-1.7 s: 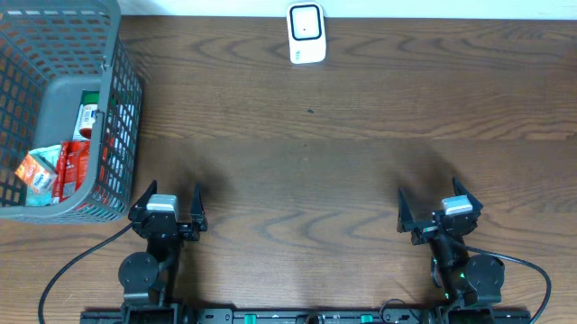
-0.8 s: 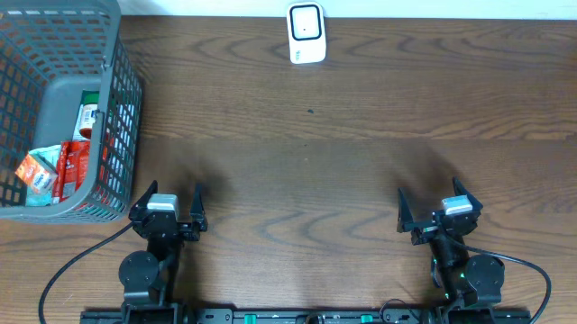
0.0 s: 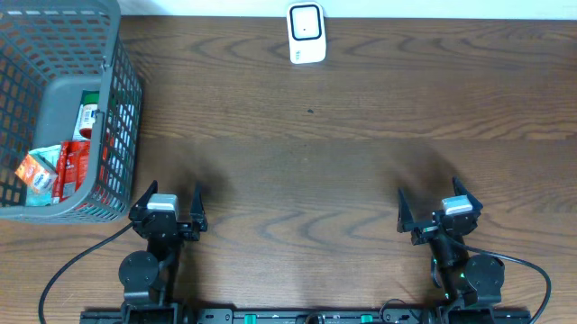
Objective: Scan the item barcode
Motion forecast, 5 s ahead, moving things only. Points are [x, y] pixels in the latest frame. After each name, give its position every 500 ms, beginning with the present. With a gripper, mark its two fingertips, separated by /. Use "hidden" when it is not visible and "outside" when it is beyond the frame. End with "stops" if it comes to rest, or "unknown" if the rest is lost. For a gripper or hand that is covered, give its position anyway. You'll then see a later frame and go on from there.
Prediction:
robot's left gripper: [159, 182]/[198, 185] [159, 182]/[198, 185] [164, 181]/[209, 187] [141, 175]/[195, 182] [123, 105]/[187, 112] [19, 61]/[82, 40] [5, 92]/[54, 68] [35, 106]/[78, 87] [66, 110]/[105, 97] [67, 110]/[106, 96] [23, 80]/[70, 59]

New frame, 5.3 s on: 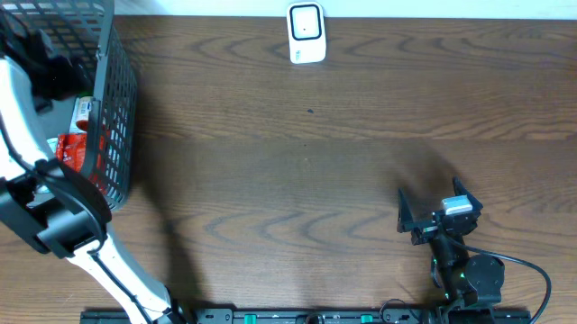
green-lidded jar: [86, 109] [86, 107] hidden [56, 67] [59, 70] [272, 129] [319, 167] stops
robot's left gripper: [55, 103]/[96, 86] [85, 111]/[123, 101] [93, 115]/[121, 108] [29, 79]/[63, 69] [53, 95]/[95, 80] [247, 137]/[280, 137] [306, 168]/[334, 171] [300, 170]/[339, 173] [306, 151]/[348, 157] [193, 77]/[250, 76] [19, 134]/[69, 101]

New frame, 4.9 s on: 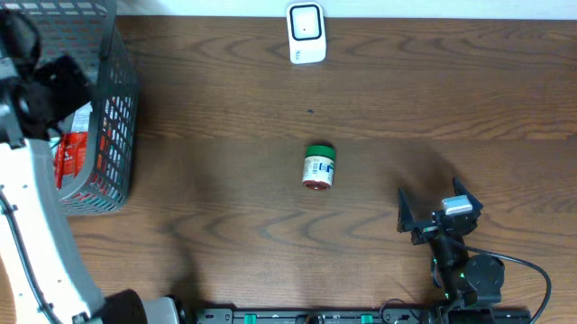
red snack pouch: [81, 160] [81, 161] [83, 165] [85, 167] [85, 157] [86, 148] [87, 146] [73, 131] [60, 117] [87, 117] [174, 140]
slim red sachet: [59, 162] [59, 162] hidden hidden hidden [69, 160] [72, 161] stops
robot's left gripper: [22, 117]/[76, 85] [40, 155]/[83, 126] [64, 168]/[104, 144] [85, 173]/[97, 167] [25, 121]/[37, 112] outside/[24, 85] [60, 137]/[101, 113] [94, 154]/[116, 143] [81, 133]/[85, 131] outside/[4, 82] [147, 129]/[153, 126]

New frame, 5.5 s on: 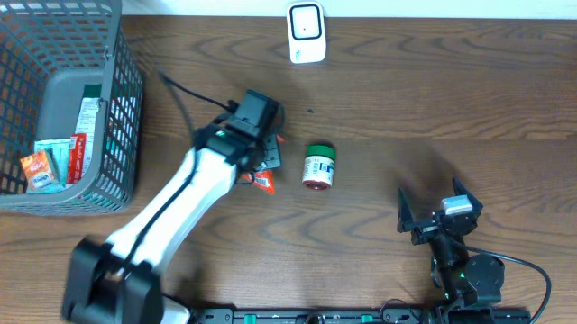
red snack pouch: [261, 163] [263, 164] [263, 164] [261, 163] [260, 159] [259, 158] [259, 158] [259, 158] [258, 159] [270, 165] [278, 168]
robot's left gripper: [260, 156]/[265, 155] [249, 152]/[279, 149] [273, 163]/[275, 163] [268, 183]/[274, 184] [257, 143]/[262, 143] [265, 148]/[274, 148] [241, 139]/[262, 138] [231, 183]/[246, 182] [219, 144]/[240, 143] [238, 166]/[257, 165] [235, 162]/[258, 160]

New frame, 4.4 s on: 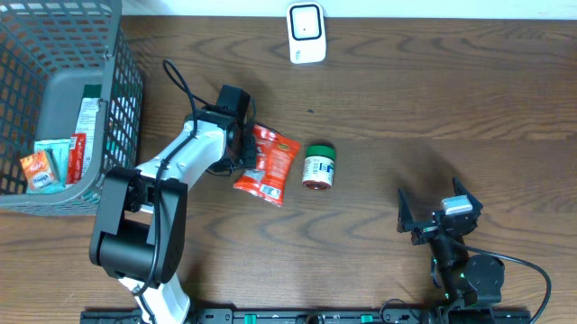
small orange tissue pack: [39, 169] [39, 169] [39, 169] [39, 169] hidden hidden hidden [59, 66] [152, 83] [292, 110] [358, 132]
robot's left gripper: [231, 163]/[250, 162] [242, 165]/[263, 163] [148, 82]/[185, 74] [10, 133]/[43, 110] [28, 160]/[54, 145] [37, 177]/[57, 165] [38, 165]/[40, 163] [6, 98]/[9, 95] [200, 80]/[202, 80] [287, 117]/[290, 117] [368, 138]/[372, 139]

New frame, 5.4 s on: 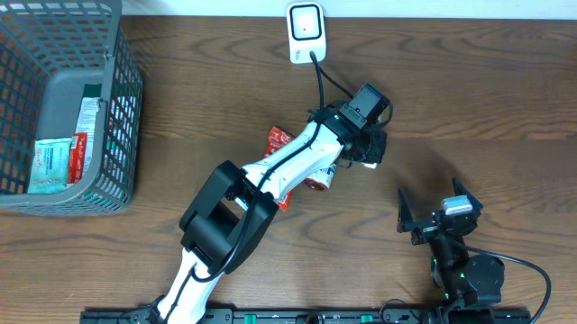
slim red sachet: [77, 159] [77, 159] [77, 159] [77, 159] [77, 159] [78, 159] [81, 159] [82, 158] [83, 157] hidden [20, 88]
robot's left gripper: [371, 151]/[378, 152] [363, 143]/[392, 149] [245, 96]/[280, 94] [14, 80]/[52, 53] [48, 160]/[82, 140] [69, 167]/[89, 156] [79, 167]/[99, 152] [85, 167]/[92, 162] [88, 171]/[98, 164] [57, 133]/[59, 132] [85, 86]/[87, 84]

